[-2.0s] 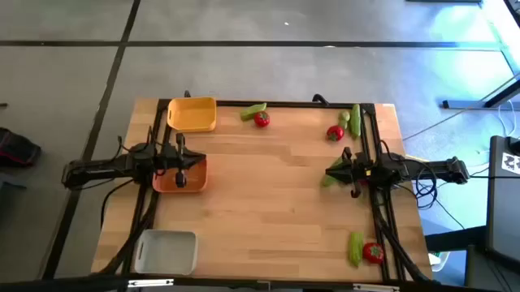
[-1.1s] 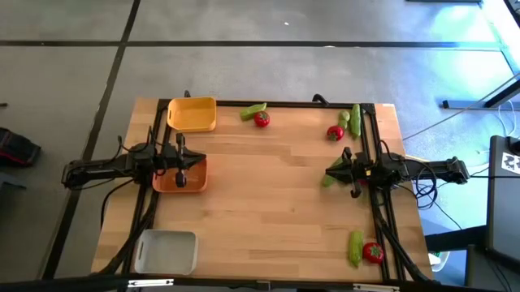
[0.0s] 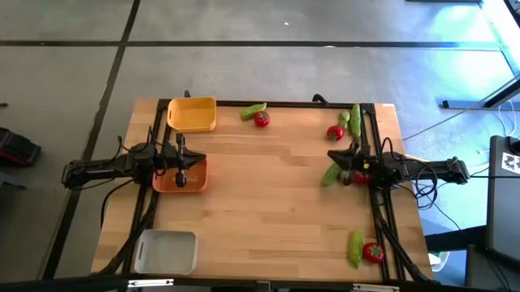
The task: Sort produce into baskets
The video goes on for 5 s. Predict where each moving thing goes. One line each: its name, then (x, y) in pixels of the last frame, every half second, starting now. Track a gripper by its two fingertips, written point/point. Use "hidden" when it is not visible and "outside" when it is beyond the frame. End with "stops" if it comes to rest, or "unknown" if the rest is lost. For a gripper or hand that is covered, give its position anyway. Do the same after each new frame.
robot's left gripper: (206, 157)/(206, 157) (206, 157)/(206, 157) (200, 148)/(200, 149) (197, 136)/(197, 137) (226, 125)/(226, 126) (244, 115)/(245, 116) (260, 102)/(266, 112) (265, 93)/(274, 104) (267, 107)/(275, 118) (266, 108)/(275, 118) (262, 108)/(271, 117)

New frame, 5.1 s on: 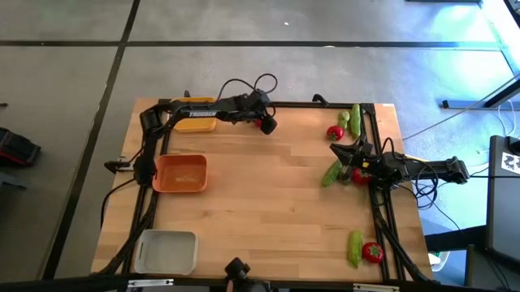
red tomato: (261, 121) (260, 122) (260, 126) (261, 130) (262, 132) (262, 134) (262, 135) (262, 135) (255, 130) (239, 120) (223, 115)
robot's left gripper: (262, 109)/(270, 118) (260, 113)/(268, 122) (257, 116)/(265, 125) (261, 125)/(268, 136) (259, 123)/(268, 137) (260, 127)/(267, 142) (259, 128)/(266, 143) (259, 130)/(266, 142) (253, 121)/(260, 135) (231, 105)/(241, 120) (215, 103)/(225, 116)

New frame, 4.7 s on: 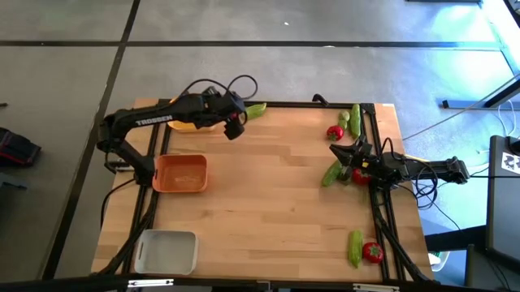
red tomato: (232, 116) (216, 114) (203, 113) (199, 117) (197, 121) stops
robot's left gripper: (224, 102)/(234, 116) (207, 105)/(218, 117) (193, 106)/(206, 115) (192, 113)/(204, 121) (192, 115)/(205, 123) (191, 115)/(205, 123) (192, 112)/(206, 122) (208, 99)/(222, 110) (219, 99)/(234, 109) (243, 106)/(253, 119) (248, 111)/(258, 123)

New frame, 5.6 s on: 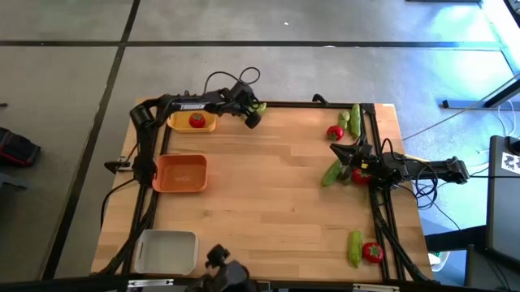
light green cucumber: (253, 111) (254, 112) (255, 112) (249, 114) (234, 117) (226, 127) (215, 141) (205, 161) (192, 168) (188, 173) (187, 175)
robot's left gripper: (246, 105)/(257, 116) (244, 107)/(254, 117) (246, 113)/(250, 118) (243, 112)/(248, 118) (222, 117)/(228, 124) (213, 130)/(218, 137) (205, 138)/(210, 145) (193, 159)/(198, 166) (179, 170)/(185, 176) (178, 172)/(185, 181) (181, 173)/(190, 183)

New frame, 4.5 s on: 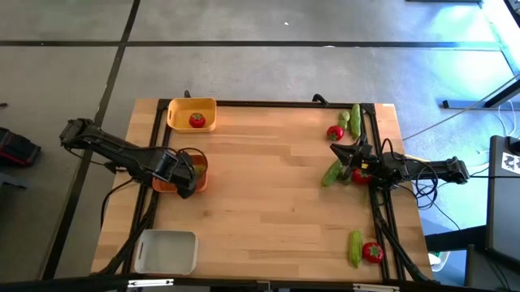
robot's left gripper: (178, 172)/(185, 181) (181, 173)/(190, 183) (212, 165)/(219, 176) (230, 151)/(235, 163) (238, 153)/(243, 167) stops
robot's right gripper: (330, 147)/(331, 145) (330, 147)/(331, 145) (331, 146)/(331, 145) (332, 145)/(333, 143) (332, 138)/(341, 129) (328, 127)/(342, 115) (328, 134)/(339, 124) (332, 135)/(343, 126) (332, 135)/(343, 125) (335, 139)/(346, 129) (336, 139)/(346, 129)

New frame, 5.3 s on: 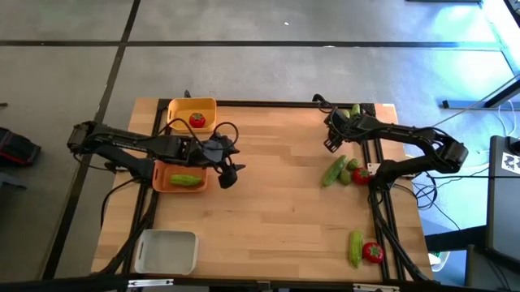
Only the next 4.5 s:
red tomato: hidden (331, 135) (316, 139) (304, 137) stops
robot's right gripper: (335, 138)/(343, 130) (330, 136)/(335, 132) (315, 147)/(318, 143) (309, 139)/(312, 135) (305, 132)/(311, 125) (300, 136)/(307, 125) (294, 133)/(300, 121) (301, 137)/(308, 125) stops

